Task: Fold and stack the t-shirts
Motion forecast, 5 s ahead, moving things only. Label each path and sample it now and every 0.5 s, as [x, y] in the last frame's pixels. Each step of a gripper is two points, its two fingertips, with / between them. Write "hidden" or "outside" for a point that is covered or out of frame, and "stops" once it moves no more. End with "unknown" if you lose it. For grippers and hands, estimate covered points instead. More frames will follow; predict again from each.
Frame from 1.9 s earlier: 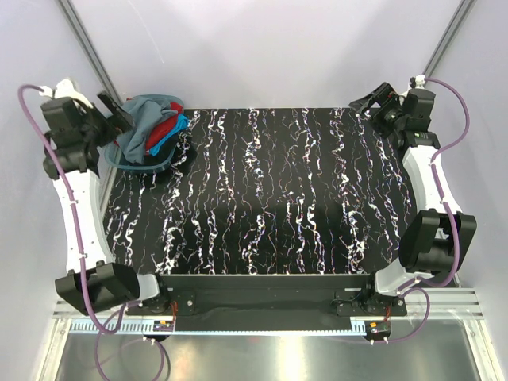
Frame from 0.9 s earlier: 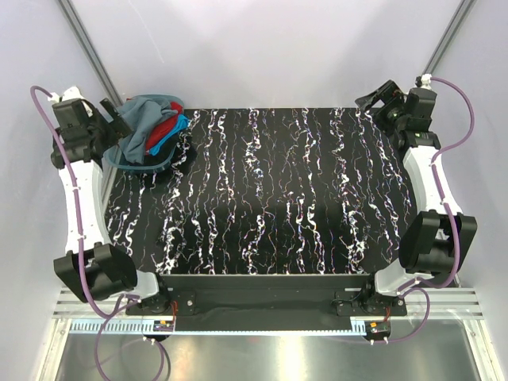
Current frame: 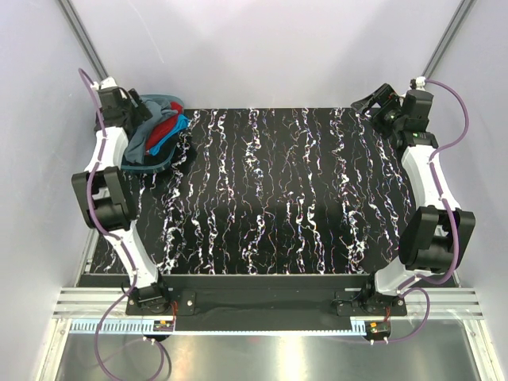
grey-blue t-shirt: [143, 123] [143, 123] [142, 116] [142, 117] [144, 127] [145, 130] [145, 126] [145, 117] [158, 73] [184, 109] [234, 145]
robot's left gripper: [130, 123]/[147, 112] [144, 122]/[148, 120] [137, 114]/[137, 114] [109, 81]/[109, 81] [129, 118]/[129, 118] [129, 120]/[129, 120] [129, 118]/[129, 118] [130, 117]/[130, 117] [134, 33]/[134, 33] [162, 40]/[162, 40] [240, 83]/[240, 83]
robot's right gripper: [353, 104]/[369, 120] [351, 105]/[367, 122] [348, 109]/[363, 125] [333, 115]/[349, 129] [296, 121]/[316, 126] [314, 110]/[338, 115] [316, 114]/[341, 120] [315, 115]/[339, 122] [326, 113]/[351, 121] [340, 108]/[367, 119] [349, 108]/[377, 121]

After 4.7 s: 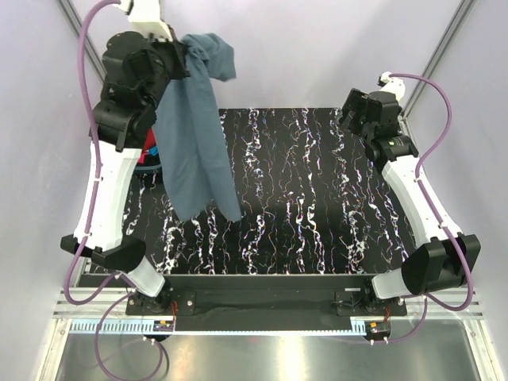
grey-blue t-shirt: [194, 131] [261, 155] [272, 177] [272, 177] [272, 177] [272, 177] [272, 177] [272, 177] [273, 172] [276, 175] [277, 179]
robot's left gripper: [183, 45]/[183, 45] [277, 131]/[277, 131] [267, 173]/[285, 177] [226, 152]/[252, 149] [214, 166]/[239, 159] [219, 171]/[239, 165] [219, 174]/[236, 169] [227, 172]/[227, 172] [209, 150]/[210, 150] [211, 163]/[231, 161] [204, 160]/[223, 157]
robot's right gripper: [341, 112]/[368, 122] [353, 111]/[382, 124] [341, 132]/[369, 142] [314, 136]/[340, 143] [292, 148]/[318, 152] [287, 153]/[308, 158] [280, 164]/[298, 166] [290, 169]/[291, 169] [299, 135]/[299, 135] [311, 181]/[311, 181] [306, 172]/[317, 173]

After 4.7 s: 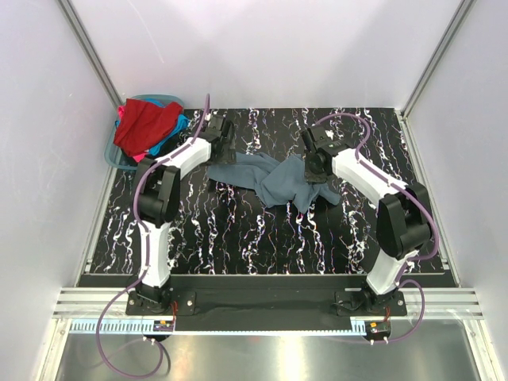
grey-blue t-shirt: [277, 179] [278, 179] [278, 179] [274, 181] [273, 181] [271, 181] [269, 183] [269, 183] [263, 132] [258, 153] [266, 189]
robot's left gripper: [210, 164]/[229, 162] [203, 160]/[220, 158] [211, 166]/[216, 165] [206, 169]/[206, 169] [203, 173]/[203, 173] [202, 158]/[202, 158] [207, 177]/[207, 177] [204, 185]/[204, 185] [187, 126]/[187, 126] [192, 162]/[192, 162] [187, 213]/[205, 212]
robot's right gripper: [309, 182]/[313, 182] [302, 155]/[315, 157] [288, 152]/[300, 153] [284, 161]/[296, 161] [290, 159]/[290, 159] [275, 133]/[298, 134] [261, 153]/[281, 152] [277, 164]/[278, 164] [294, 108]/[294, 108] [339, 152]/[339, 152] [325, 191]/[350, 197]

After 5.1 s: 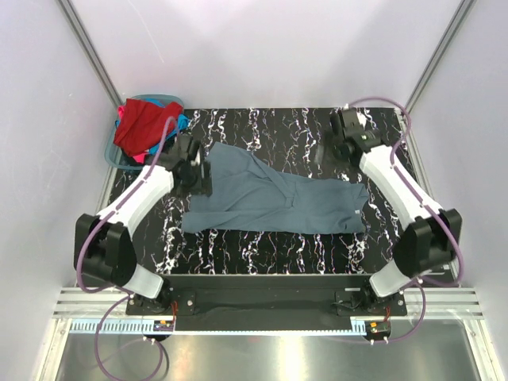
grey-blue t-shirt: [268, 198] [268, 198] [268, 198] [268, 200] [270, 205] [273, 207] [265, 202] [255, 199] stops
robot's left gripper: [187, 197]/[208, 195] [202, 156]/[222, 153] [204, 181]/[223, 179] [209, 181]/[227, 179] [236, 168]/[254, 166] [267, 179]/[282, 179] [266, 175]/[272, 173] [241, 173]/[251, 170] [220, 189]/[229, 188] [214, 223]/[220, 223] [214, 227]/[218, 227]
robot's right gripper: [319, 162]/[344, 169] [304, 174]/[322, 177] [292, 183]/[305, 184] [311, 179]/[311, 179] [335, 250]/[335, 250] [307, 202]/[329, 210] [304, 207]/[322, 210] [289, 202]/[304, 202] [267, 206]/[281, 202] [259, 214]/[274, 209] [275, 208]/[276, 207]

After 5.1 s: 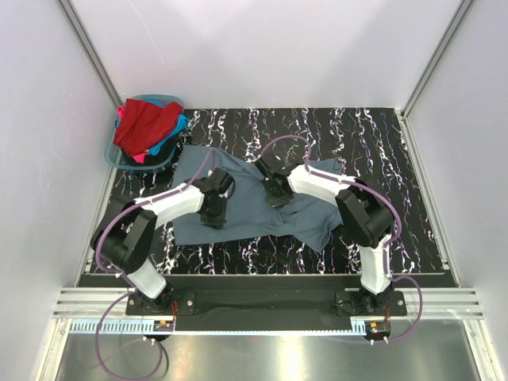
grey-blue t-shirt: [256, 199] [273, 195] stops
robot's left gripper: [217, 227]/[220, 228] [233, 222]/[236, 222] [227, 228]/[229, 229] [228, 223]/[231, 224] [224, 220]/[227, 221] [221, 226]/[223, 226] [217, 232]/[219, 232] [219, 227]/[222, 228] [219, 224]/[222, 225] [216, 223]/[220, 224] [199, 180]/[217, 179]
robot's right gripper: [278, 206]/[279, 206] [298, 182]/[305, 181] [293, 183]/[306, 182] [275, 178]/[290, 173] [285, 182]/[296, 179] [297, 164]/[297, 164] [277, 158]/[291, 155] [298, 169]/[313, 169] [294, 177]/[306, 176] [298, 173]/[301, 173] [304, 176]/[304, 176]

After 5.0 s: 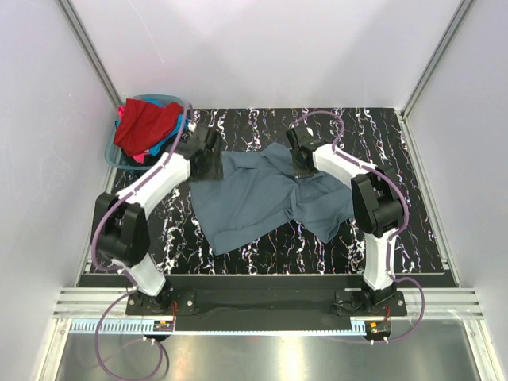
grey-blue t-shirt: [271, 194] [282, 202] [282, 202] [282, 202] [282, 202] [282, 202] [281, 189] [280, 166] [291, 128] [279, 114] [286, 143]
robot's left gripper: [199, 180]/[217, 178] [188, 167]/[204, 163] [201, 152]/[215, 148] [202, 157]/[215, 153] [201, 157]/[213, 152] [207, 155]/[209, 154] [206, 153]/[206, 153] [199, 100]/[199, 100] [183, 75]/[183, 75] [133, 62]/[133, 62] [132, 62]/[132, 62]
robot's right gripper: [304, 176]/[304, 176] [330, 203]/[330, 203] [331, 203]/[331, 203] [328, 198]/[328, 198] [327, 198]/[327, 198] [327, 198]/[327, 198] [325, 167]/[325, 167] [355, 90]/[355, 90] [388, 24]/[388, 24] [474, 4]/[474, 4] [454, 5]/[454, 5]

